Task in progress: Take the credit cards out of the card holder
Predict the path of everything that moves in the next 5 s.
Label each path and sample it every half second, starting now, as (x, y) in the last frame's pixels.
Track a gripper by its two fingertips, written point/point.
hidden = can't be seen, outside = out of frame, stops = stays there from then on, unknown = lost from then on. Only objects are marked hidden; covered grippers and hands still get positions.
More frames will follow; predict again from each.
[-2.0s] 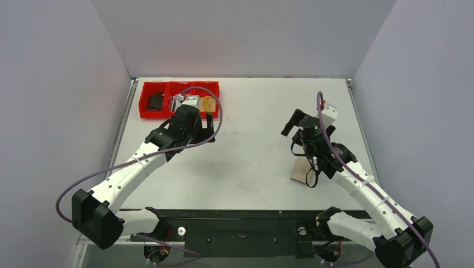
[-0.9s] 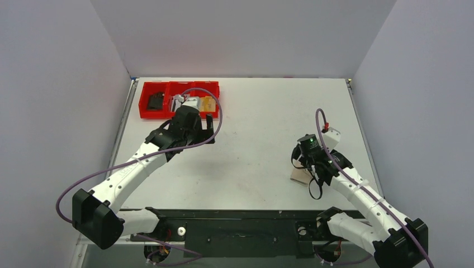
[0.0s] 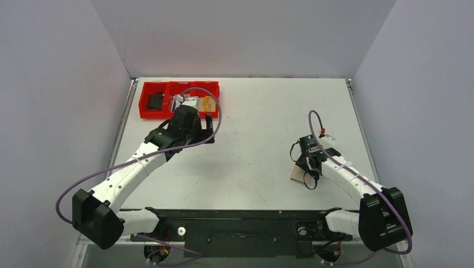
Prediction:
tan card holder: (302, 171) (302, 171) (295, 170) (269, 159) (261, 155) (260, 155) (259, 159) (253, 164) (250, 170) stops
robot's left gripper: (193, 136)/(213, 135) (192, 137)/(212, 135) (194, 141)/(214, 139) (200, 152)/(218, 149) (217, 160)/(234, 157) (239, 153)/(253, 152) (249, 157)/(251, 157) (240, 171)/(240, 171) (231, 173)/(231, 173) (223, 174)/(227, 173) (212, 164)/(216, 162)
robot's right gripper: (302, 165)/(308, 169) (306, 170)/(307, 170) (299, 169)/(299, 169) (275, 157)/(275, 157) (267, 153)/(267, 153) (273, 155)/(273, 155) (277, 153)/(277, 153) (269, 146)/(269, 146) (272, 159)/(272, 159) (269, 165)/(277, 166) (244, 154)/(257, 154)

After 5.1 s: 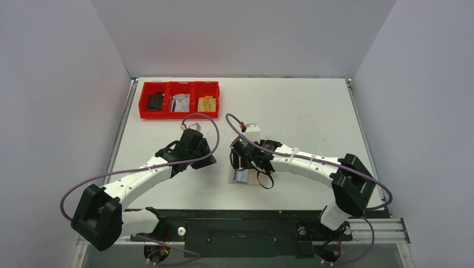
robot's left gripper: (210, 163)/(215, 161) (210, 164)/(215, 162) (214, 168)/(218, 167) (230, 165)/(234, 165) (243, 164)/(244, 164) (253, 163)/(254, 163) (261, 166)/(262, 166) (265, 167)/(267, 167) (254, 148)/(256, 148) (233, 156)/(236, 155) (235, 162)/(238, 161)
robot's right gripper: (238, 163)/(253, 162) (237, 170)/(251, 169) (247, 170)/(248, 170) (249, 167)/(252, 167) (251, 165)/(255, 165) (255, 162)/(259, 162) (266, 161)/(270, 162) (268, 160)/(273, 161) (267, 157)/(271, 158) (249, 161)/(253, 162) (248, 168)/(252, 169)

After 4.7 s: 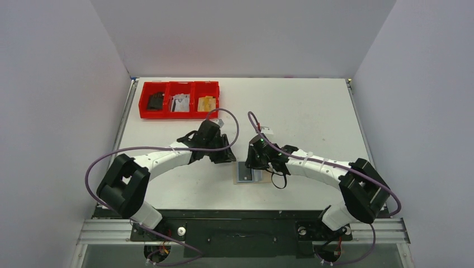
robot's left gripper: (232, 160)/(235, 159) (238, 167)/(240, 166) (235, 169)/(237, 168) (229, 169)/(230, 169) (230, 170)/(230, 170) (233, 169)/(233, 169) (237, 168)/(237, 168) stops
robot's right gripper: (246, 164)/(250, 165) (250, 170)/(253, 171) (246, 171)/(248, 172) (241, 171)/(243, 171) (241, 171)/(244, 172) (241, 170)/(244, 171) (246, 166)/(250, 169) stops

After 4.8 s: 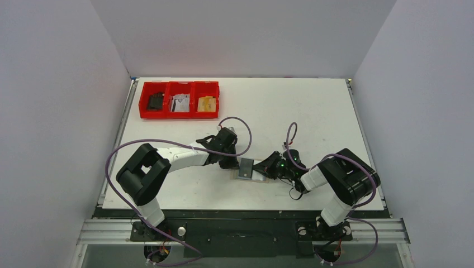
black credit card: (246, 168) (247, 169) (247, 170) (250, 170) (254, 170) (259, 170) (266, 172) (264, 161) (257, 147) (252, 140) (252, 139)
robot's left gripper: (239, 167)/(239, 167) (239, 167)/(239, 167) (239, 167)/(239, 167) (240, 167)/(240, 167) (240, 167)/(240, 167) (240, 167)/(240, 167) (240, 167)/(240, 167) (236, 162)/(244, 161) (238, 147)/(244, 144) (246, 145)/(249, 142) (251, 143)/(251, 143)
robot's right gripper: (253, 167)/(253, 167) (251, 168)/(251, 168) (253, 169)/(253, 169) (256, 169)/(256, 169) (260, 169)/(260, 169) (265, 170)/(265, 170) (271, 171)/(271, 171) (269, 161)/(269, 161) (262, 145)/(262, 145) (258, 137)/(258, 137) (257, 139)/(257, 139)

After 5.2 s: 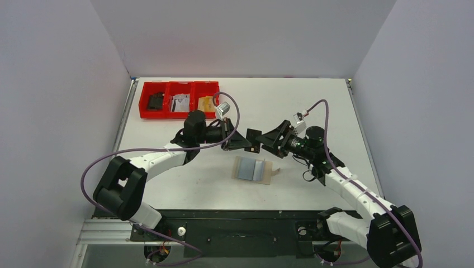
black credit card: (253, 141) (232, 128) (182, 105) hidden hidden (157, 100) stops
robot's left gripper: (252, 144)/(252, 144) (234, 136)/(234, 136) (182, 107)/(182, 107) (155, 99)/(155, 99) (152, 96)/(152, 96) (155, 96)/(155, 96) (161, 100)/(161, 100) (156, 100)/(162, 98) (153, 90)/(163, 87) (187, 127)/(198, 125) (196, 151)/(207, 149)
robot's right gripper: (257, 138)/(261, 145) (269, 135)/(281, 144) (272, 142)/(286, 150) (273, 146)/(288, 153) (274, 144)/(289, 152) (274, 143)/(290, 151) (274, 144)/(290, 152) (274, 144)/(290, 152) (270, 147)/(287, 154) (253, 162)/(271, 164) (238, 168)/(254, 168)

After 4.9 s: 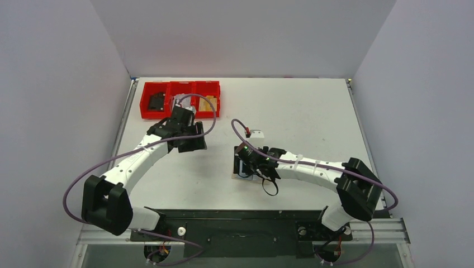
tan card holder: (253, 170) (252, 170) (251, 169) (247, 170) (239, 175) (237, 176) (237, 176) (236, 175) (236, 175) (238, 174) (240, 173)
robot's left gripper: (195, 149)/(205, 147) (202, 158)/(212, 156) (204, 159)/(214, 158) (206, 164)/(216, 162) (221, 172)/(228, 170) (224, 177)/(230, 175) (228, 177)/(233, 176) (231, 177)/(231, 177) (231, 176)/(231, 176) (238, 174)/(239, 173) (242, 169)/(246, 168)
robot's right gripper: (237, 168)/(254, 168) (241, 171)/(253, 172) (242, 171)/(252, 172) (245, 170)/(245, 170) (236, 177)/(236, 177) (234, 178)/(234, 178) (234, 178)/(234, 178) (234, 178)/(235, 178) (237, 165)/(246, 165) (249, 163)/(258, 163) (254, 163)/(263, 164)

